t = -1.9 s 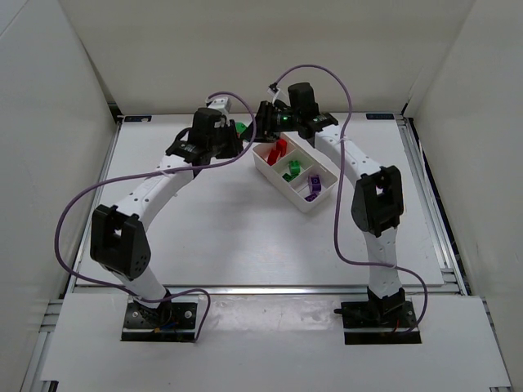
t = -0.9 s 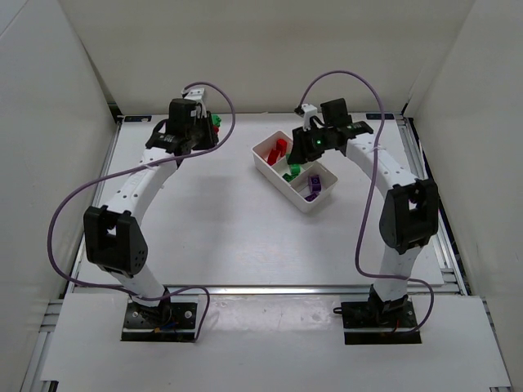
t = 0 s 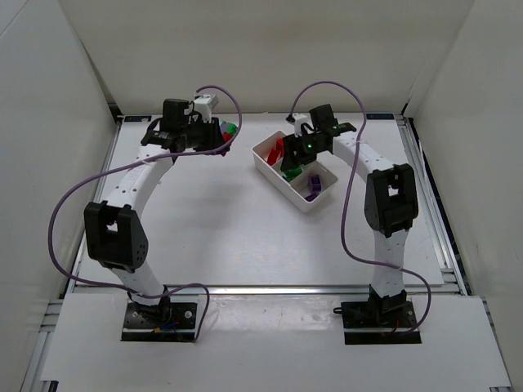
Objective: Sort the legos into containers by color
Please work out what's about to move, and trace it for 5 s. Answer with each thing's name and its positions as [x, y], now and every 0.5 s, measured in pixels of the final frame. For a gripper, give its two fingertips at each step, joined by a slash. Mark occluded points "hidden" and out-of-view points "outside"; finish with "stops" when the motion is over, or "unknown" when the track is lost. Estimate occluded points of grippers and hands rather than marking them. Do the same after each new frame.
green lego brick: [231, 129] [237, 141] [247, 143] [253, 146] [255, 149] [254, 149] [253, 146] [253, 143] [253, 142] [255, 150] [280, 153]
red lego piece: [226, 138] [228, 152] [239, 151] [246, 154] [247, 156] [246, 155] [245, 152] [246, 150] [246, 149] [236, 142] [231, 139]
purple lego piece: [224, 127] hidden [241, 138] [248, 142] [249, 145] [248, 143] [248, 140] [248, 138] [248, 136] [237, 130] [233, 128]
flat green lego plate: [223, 123] hidden [239, 133] hidden hidden hidden hidden hidden hidden hidden hidden
robot's left gripper: [222, 147]/[228, 148] [229, 158]/[233, 159] [232, 155]/[238, 158] [239, 158]/[244, 163] [240, 159]/[245, 165] [239, 158]/[244, 163] [238, 154]/[244, 159] [238, 154]/[244, 159] [238, 151]/[243, 156] [227, 146]/[233, 150] [222, 143]/[229, 147]
robot's right gripper: [282, 169]/[293, 165] [281, 139]/[289, 137] [267, 137]/[274, 144] [263, 133]/[270, 140] [257, 138]/[264, 143] [252, 143]/[258, 147] [249, 148]/[255, 152] [248, 144]/[253, 148] [249, 143]/[253, 145] [253, 151]/[255, 153] [279, 156]/[283, 156]

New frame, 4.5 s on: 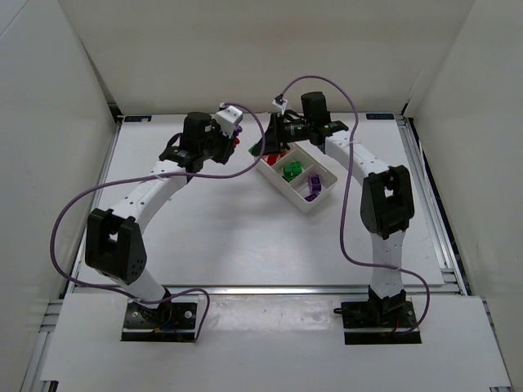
green lego brick: [255, 150] [281, 153] [293, 165] [292, 171] stops
red lego piece: [235, 141] [231, 139] [232, 139] [231, 146] [231, 160] [231, 175] [235, 180] [238, 177] [241, 176] stops
purple lego piece: [237, 130] [233, 127] [234, 128] [235, 136] [237, 155] [240, 173] [244, 178] [246, 175] [249, 174] stops
flat green lego plate: hidden hidden hidden [232, 130] [236, 149] [241, 167] [246, 172] [248, 168] [250, 168] stops
robot's left gripper: [227, 146]/[233, 150] [222, 143]/[229, 147] [224, 144]/[230, 148] [223, 146]/[228, 149] [228, 164]/[230, 171] [229, 177]/[229, 185] [233, 174]/[231, 182] [236, 168]/[234, 176] [238, 168]/[236, 176] stops
robot's right gripper: [253, 151]/[255, 153] [280, 156]/[283, 157] [292, 164]/[298, 161] [286, 170]/[302, 166] [285, 133]/[295, 135] [275, 138]/[279, 142] [264, 163]/[269, 162] [252, 168]/[259, 163] [250, 168]/[254, 164] stops

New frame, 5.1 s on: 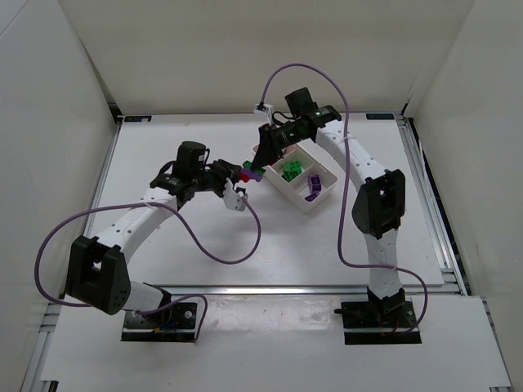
red lego piece: [244, 176] [242, 190] [261, 156] [269, 140] [273, 145] [271, 153] stops
purple lego piece: [253, 174] [255, 166] [276, 160] [306, 151] [316, 151] [318, 151] [309, 140] [290, 138] [278, 138] [275, 140] [273, 141]
flat green lego plate: [254, 168] [256, 160] [278, 154] [309, 144] [320, 145] [322, 145] [314, 135] [295, 134] [281, 134] [278, 135] [275, 135]
robot's left gripper: [241, 169]/[240, 176] [239, 183]/[237, 190] [246, 159]/[247, 167] [264, 141]/[268, 147] [272, 143]/[275, 147] [265, 144]/[276, 152] [252, 134]/[254, 132] [270, 139]/[269, 137] [266, 136]/[265, 134] [267, 136]/[266, 133] [272, 138]/[271, 136]
robot's right gripper: [251, 168]/[252, 166] [253, 160]/[255, 158] [272, 154]/[275, 152] [307, 143]/[312, 141] [316, 144]/[321, 143] [318, 144]/[323, 143] [312, 130]/[314, 132] [285, 129]/[286, 131] [281, 130]/[282, 132] [274, 133]/[275, 135] [272, 132]/[273, 134]

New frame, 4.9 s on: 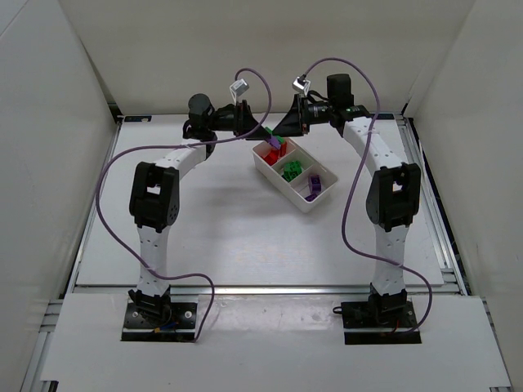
purple lego piece: [273, 141] [272, 140] [272, 149] [269, 150] [256, 133] [246, 126] [245, 128] [250, 134] [286, 157] [302, 179] [304, 188]
flat green lego plate: [275, 136] [274, 135] [293, 127] [305, 133] [306, 147] [302, 158] [295, 164] [293, 166] [293, 166] hidden hidden
robot's left gripper: [272, 138]/[271, 136] [271, 139]/[270, 137] [273, 146]/[273, 145] [268, 149]/[267, 148] [249, 121]/[251, 121] [238, 122]/[243, 122] [236, 124]/[242, 124] [240, 127]/[245, 127] [281, 151]/[287, 153] [307, 183]/[313, 187] [300, 180]/[314, 189]
robot's right gripper: [272, 132]/[273, 134] [272, 132]/[273, 134] [281, 131]/[282, 133] [303, 126]/[306, 127] [294, 155]/[301, 153] [298, 155]/[305, 157] [290, 158]/[298, 162] [279, 146]/[297, 151] [330, 115]/[359, 109] [405, 158]/[435, 166] [403, 159]/[432, 168]

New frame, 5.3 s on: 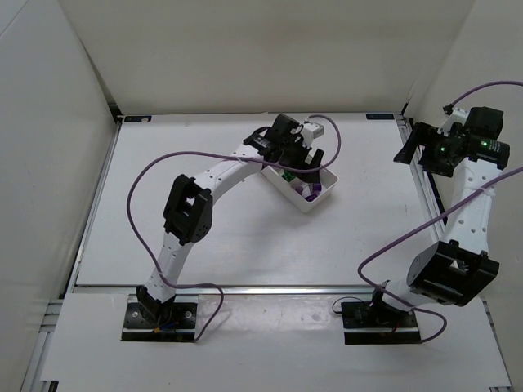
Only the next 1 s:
robot's left gripper: [302, 170]/[319, 181] [265, 124]/[285, 135] [178, 156]/[200, 153]
robot's right gripper: [396, 159]/[422, 168] [363, 156]/[384, 161] [357, 161]/[375, 162]

